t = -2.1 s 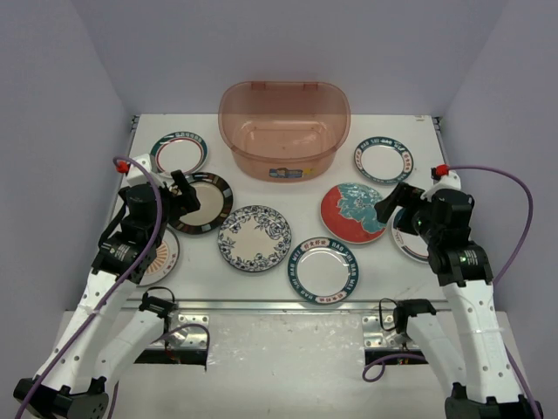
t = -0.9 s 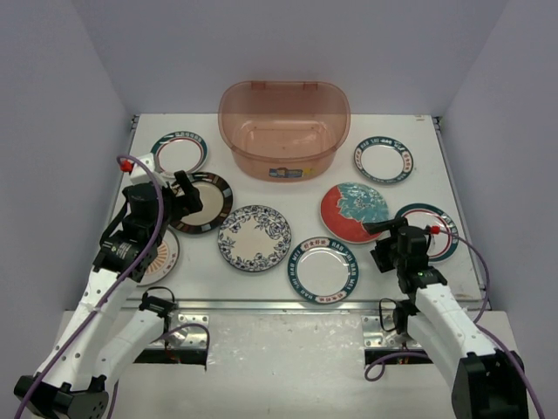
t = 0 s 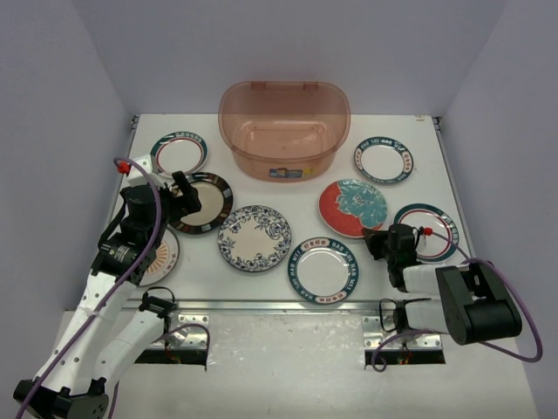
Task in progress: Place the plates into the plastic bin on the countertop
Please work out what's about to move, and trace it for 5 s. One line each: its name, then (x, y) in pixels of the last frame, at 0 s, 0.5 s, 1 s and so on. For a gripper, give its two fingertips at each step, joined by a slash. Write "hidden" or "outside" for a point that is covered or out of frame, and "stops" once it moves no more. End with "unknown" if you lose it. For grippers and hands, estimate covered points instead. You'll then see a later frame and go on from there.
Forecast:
red and teal flower plate: (352, 208) (357, 209) (329, 206) (300, 207) (270, 150) (271, 136) (280, 134) (281, 139) stops
robot's left gripper: (159, 199)/(192, 191) (182, 196)/(212, 191) (255, 195)/(271, 199) (277, 205)/(277, 205) (253, 167)/(254, 166) (254, 107)/(254, 107) (259, 128)/(269, 121) (255, 118)/(276, 106) (232, 92)/(259, 82) (165, 154)/(195, 149) (175, 194)/(205, 194)
robot's right gripper: (365, 232)/(365, 232) (373, 231)/(373, 231) (354, 217)/(354, 217) (336, 217)/(336, 217) (345, 194)/(363, 201) (355, 206)/(379, 213) (354, 212)/(377, 216) (340, 216)/(362, 222) (310, 221)/(329, 222) (281, 229)/(296, 227) (279, 230)/(282, 231)

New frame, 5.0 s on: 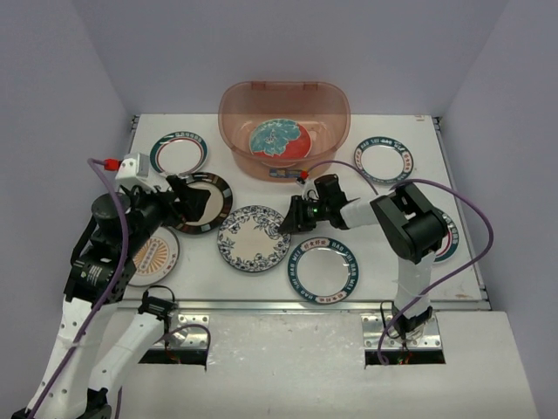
blue floral plate: (254, 238) (257, 235) (270, 220) (272, 215) (256, 144) (270, 110) (279, 134) (275, 137) stops
robot's left gripper: (175, 193)/(206, 193) (178, 199)/(208, 199) (211, 223)/(234, 220) (241, 217)/(241, 217) (227, 146)/(227, 145) (247, 105)/(247, 105) (253, 124)/(266, 118) (245, 124)/(267, 114) (243, 117)/(269, 112) (231, 87)/(264, 83) (161, 184)/(189, 173)
robot's right gripper: (278, 230)/(283, 231) (286, 226)/(286, 226) (304, 208)/(304, 208) (304, 208)/(309, 209) (352, 189)/(379, 193) (362, 203)/(392, 205) (362, 207)/(392, 207) (357, 210)/(386, 210) (358, 210)/(387, 209) (337, 217)/(360, 215) (253, 224)/(273, 225)

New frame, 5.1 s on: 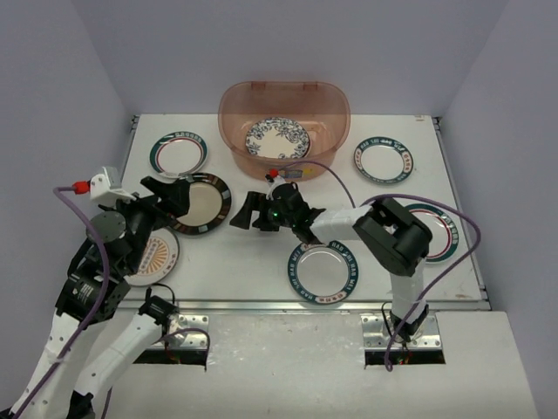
black-rimmed cream plate: (196, 203) (196, 203) (209, 209) (221, 216) (224, 173) (265, 129) (284, 132) (282, 138) stops
robot's left gripper: (153, 195)/(183, 184) (134, 219)/(163, 207) (133, 220)/(162, 208) (133, 220)/(163, 208) (133, 220)/(162, 208) (133, 220)/(162, 208) (133, 220)/(162, 208) (133, 220)/(162, 208) (141, 216)/(171, 205) (245, 242)/(268, 239) (289, 254)/(304, 253)
robot's right gripper: (233, 221)/(253, 223) (217, 207)/(227, 214) (224, 212)/(224, 212) (248, 221)/(248, 221) (246, 190)/(246, 190) (309, 96)/(309, 96) (305, 136)/(305, 136) (303, 125)/(319, 136) (309, 105)/(333, 112) (337, 156)/(362, 152) (336, 213)/(358, 210)

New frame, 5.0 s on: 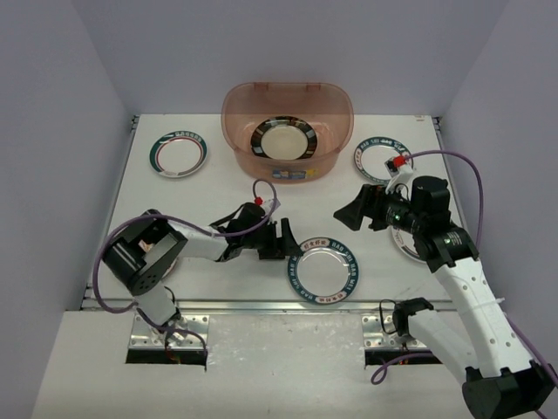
large teal lettered plate: (323, 271) (314, 266) (295, 225) (294, 223) (294, 206) (293, 164) (290, 125) (283, 137) stops
robot's left gripper: (287, 254)/(302, 253) (293, 257)/(293, 257) (259, 213)/(259, 213) (262, 216)/(262, 216) (254, 207)/(269, 207) (150, 182)/(182, 172) (162, 211)/(196, 205) (173, 211)/(206, 204) (152, 184)/(175, 163) (156, 185)/(172, 164) (161, 178)/(170, 164)
robot's right gripper: (336, 213)/(358, 210) (333, 216)/(354, 213) (317, 227)/(331, 227) (316, 221)/(323, 220) (321, 216)/(321, 216) (327, 114)/(327, 114) (309, 127)/(309, 127) (299, 118)/(322, 121) (311, 105)/(339, 105) (313, 209)/(328, 202) (321, 216)/(336, 205)

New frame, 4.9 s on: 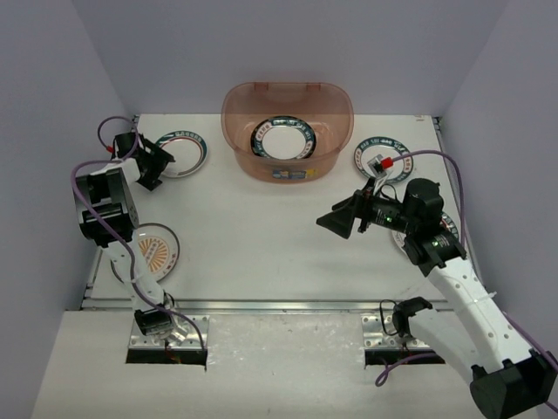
green and red ringed plate: (179, 155) (182, 152) (160, 118) (258, 72) (276, 130) (282, 139) stops
orange sunburst plate: (146, 254) (146, 254) (146, 254) (146, 254) (146, 254) (146, 254) (146, 254) (146, 254) (146, 254) (174, 235) (233, 131)
robot's left gripper: (160, 179)/(172, 162) (166, 171)/(166, 170) (143, 141)/(143, 141) (230, 79)/(230, 79) (252, 123)/(252, 123) (252, 117)/(275, 109) (168, 112)/(200, 100) (120, 189)/(154, 174) (126, 198)/(161, 185) (132, 204)/(167, 192) (139, 212)/(172, 201)
robot's right gripper: (319, 219)/(332, 208) (322, 214)/(338, 205) (319, 212)/(333, 205) (326, 213)/(343, 207) (330, 214)/(350, 208) (327, 214)/(348, 208) (265, 238)/(283, 233) (182, 262)/(201, 258) (172, 252)/(176, 253) (194, 252)/(194, 252) (280, 110)/(280, 110)

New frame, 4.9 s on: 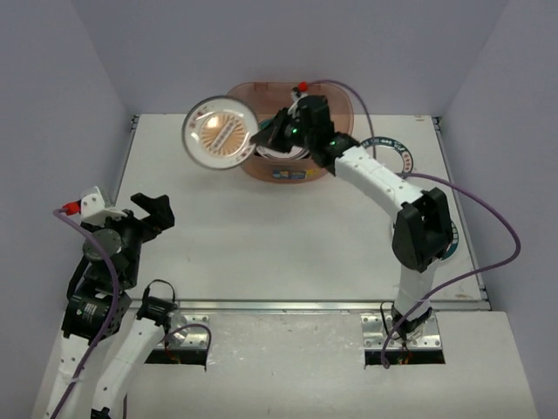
orange sunburst plate: (221, 133) (283, 124) (292, 137) stops
small teal lettered plate: (384, 161) (384, 161) (384, 161) (384, 161) (384, 161) (384, 161) (385, 160) (396, 159) (409, 154) (382, 136) (331, 131)
robot's left gripper: (133, 210)/(166, 198) (144, 210)/(176, 199) (146, 210)/(179, 200) stops
robot's right gripper: (252, 140)/(252, 140) (310, 120)/(310, 120) (301, 120)/(323, 130) (334, 98)/(365, 99) (370, 181)/(397, 167) (367, 193)/(384, 171) (369, 184)/(380, 168) (380, 176)/(380, 176) (401, 155)/(401, 155) (386, 140)/(386, 140) (317, 136)/(317, 136)

